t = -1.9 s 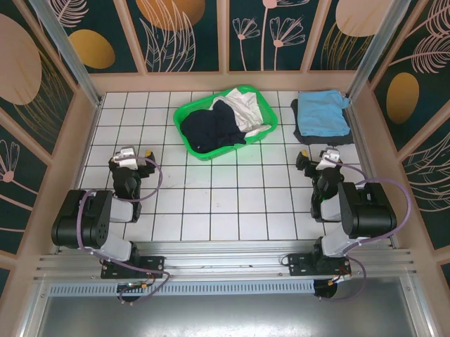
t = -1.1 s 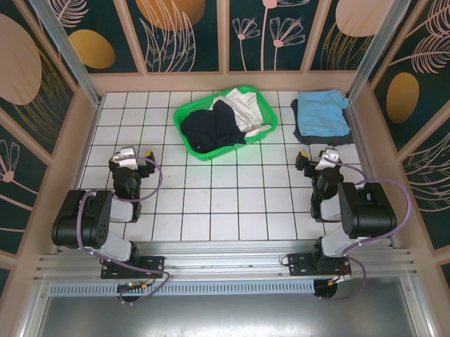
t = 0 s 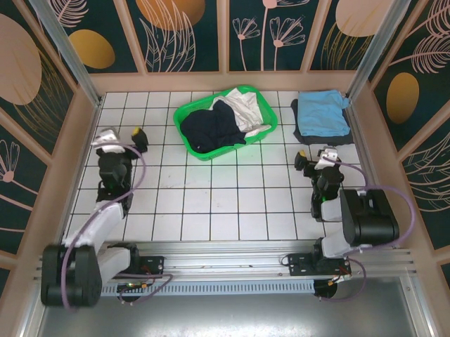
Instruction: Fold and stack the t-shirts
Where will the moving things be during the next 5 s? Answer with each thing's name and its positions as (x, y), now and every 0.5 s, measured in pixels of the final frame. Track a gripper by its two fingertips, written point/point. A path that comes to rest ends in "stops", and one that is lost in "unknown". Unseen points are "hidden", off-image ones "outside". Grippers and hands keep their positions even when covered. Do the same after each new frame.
green plastic basket: (225, 122) (225, 122) (225, 122) (212, 125) (165, 133) (133, 127) (116, 121) (108, 118) stops
navy t-shirt: (212, 128) (212, 128) (212, 128) (201, 132) (160, 142) (130, 137) (115, 131) (107, 128) stops
white t-shirt: (233, 117) (233, 117) (233, 117) (219, 119) (170, 126) (137, 122) (120, 118) (111, 117) stops
robot's left gripper: (111, 137)/(136, 129) (167, 138)/(188, 133) (223, 142)/(241, 150) (218, 144)/(231, 151) (190, 150)/(193, 151) (152, 138)/(155, 139) (138, 131)/(141, 131) (132, 127)/(135, 128) (115, 113)/(141, 112) (113, 113)/(134, 106) (131, 116)/(132, 116)
robot's right gripper: (304, 151)/(328, 154) (303, 142)/(322, 148) (302, 157)/(322, 164) stops

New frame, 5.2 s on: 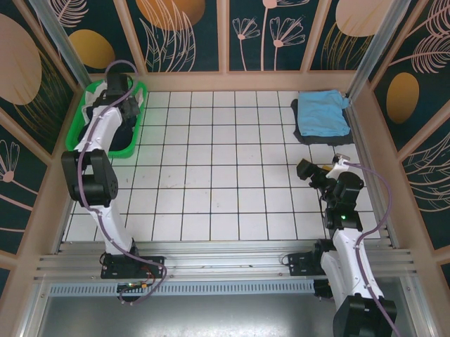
navy t-shirt: (108, 126) (116, 83) (194, 107) (219, 130) (226, 147) (236, 146) (244, 151) (253, 162) (254, 165) (249, 167) (229, 160)
robot's left gripper: (124, 109)/(125, 109) (64, 6)/(64, 6) outside (143, 93)/(165, 87) (151, 157)/(171, 149) (170, 139)/(185, 133) (167, 147)/(183, 140) (185, 148)/(201, 143) (204, 142)/(209, 141) (183, 145)/(199, 143) (181, 181)/(197, 176)
robot's right gripper: (303, 160)/(322, 166) (302, 161)/(321, 167) (302, 161)/(321, 167) (297, 162)/(314, 168) (265, 174)/(283, 178) (275, 153)/(275, 153) (221, 177)/(225, 175) (256, 163)/(272, 162) (262, 181)/(278, 183) (238, 193)/(252, 194) (232, 166)/(244, 168)

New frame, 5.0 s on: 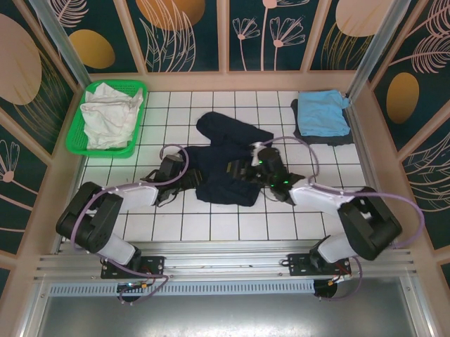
navy t-shirt: (229, 160) (229, 160) (231, 159) (232, 158) (230, 157) (229, 156) (210, 156) (205, 155) (205, 155) (216, 158) (226, 161)
robot's left gripper: (181, 181)/(197, 176) (193, 174)/(194, 174) (183, 162)/(183, 162) (157, 155)/(169, 151) (201, 175)/(220, 175) (210, 172)/(216, 171) (184, 170)/(186, 170) (198, 175)/(210, 175) (215, 189)/(227, 191) (213, 188)/(214, 188) (172, 130)/(172, 130)
robot's right gripper: (230, 167)/(242, 168) (258, 180)/(271, 182) (280, 172)/(280, 172) (286, 176)/(286, 176) (256, 167)/(267, 169) (254, 149)/(266, 150) (253, 161)/(257, 161) (244, 169)/(255, 168) (247, 177)/(257, 175) (259, 165)/(259, 165) (296, 133)/(296, 133)

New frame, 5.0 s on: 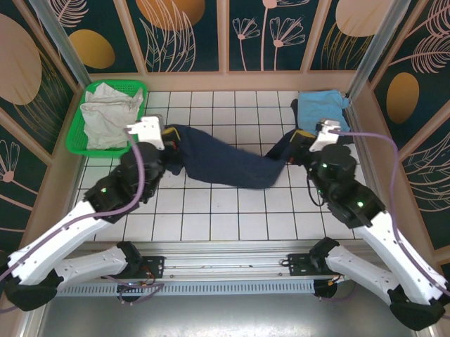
navy t-shirt: (226, 161) (221, 138) (205, 97) (226, 133) (220, 135) (214, 122) (218, 111) (228, 142) (232, 153) (229, 153) (226, 158)
robot's left gripper: (171, 129)/(171, 129) (141, 46)/(141, 45) (139, 82)/(139, 82) (141, 101)/(142, 101) (109, 76)/(109, 76) (140, 26)/(140, 26) (122, 89)/(122, 89) (155, 177)/(166, 174) (157, 171)/(170, 167) (159, 177)/(159, 177) (138, 184)/(150, 176)
robot's right gripper: (297, 132)/(297, 132) (305, 71)/(306, 71) (314, 93)/(314, 93) (316, 115)/(316, 115) (340, 90)/(340, 90) (315, 67)/(315, 67) (319, 101)/(319, 102) (304, 175)/(306, 176) (272, 159)/(280, 161) (268, 172)/(276, 175) (274, 179)/(281, 182)

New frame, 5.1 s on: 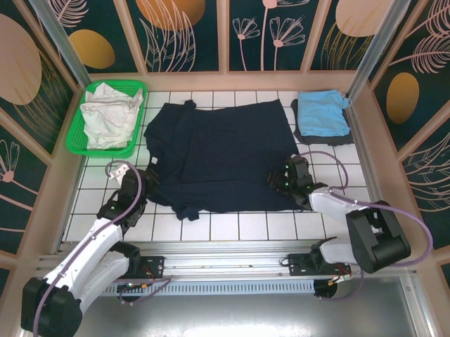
robot's left gripper: (136, 184)/(149, 174) (165, 141)/(179, 135) (165, 116)/(176, 110) (172, 107)/(182, 101) (164, 113)/(172, 108) (161, 121)/(170, 116) (171, 141)/(181, 137) (175, 132)/(185, 128) stops
robot's right gripper: (272, 178)/(280, 181) (261, 136)/(269, 138) (275, 146)/(282, 149) (277, 148)/(285, 152) (277, 158)/(285, 162) (279, 162)/(286, 166) (216, 186)/(225, 179) (179, 222)/(182, 208) (177, 225)/(177, 212) (183, 207)/(183, 206) (197, 213)/(200, 200)

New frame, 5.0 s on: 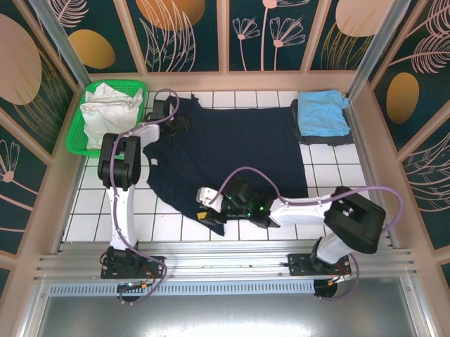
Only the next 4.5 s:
robot's left gripper: (174, 129)/(184, 125) (163, 162)/(179, 156) (161, 173)/(177, 166) (160, 160)/(180, 154) (156, 180)/(176, 171) (158, 173)/(177, 165) (158, 172)/(178, 164) (158, 171)/(178, 163) (157, 171)/(178, 164) (146, 177)/(167, 168)
robot's right gripper: (199, 214)/(202, 200) (240, 175)/(254, 169) (267, 174)/(282, 177) (258, 178)/(273, 179) (238, 190)/(253, 186) (227, 192)/(241, 183) (189, 224)/(193, 210) (197, 214)/(198, 214) (210, 226)/(212, 216) (243, 181)/(259, 175)

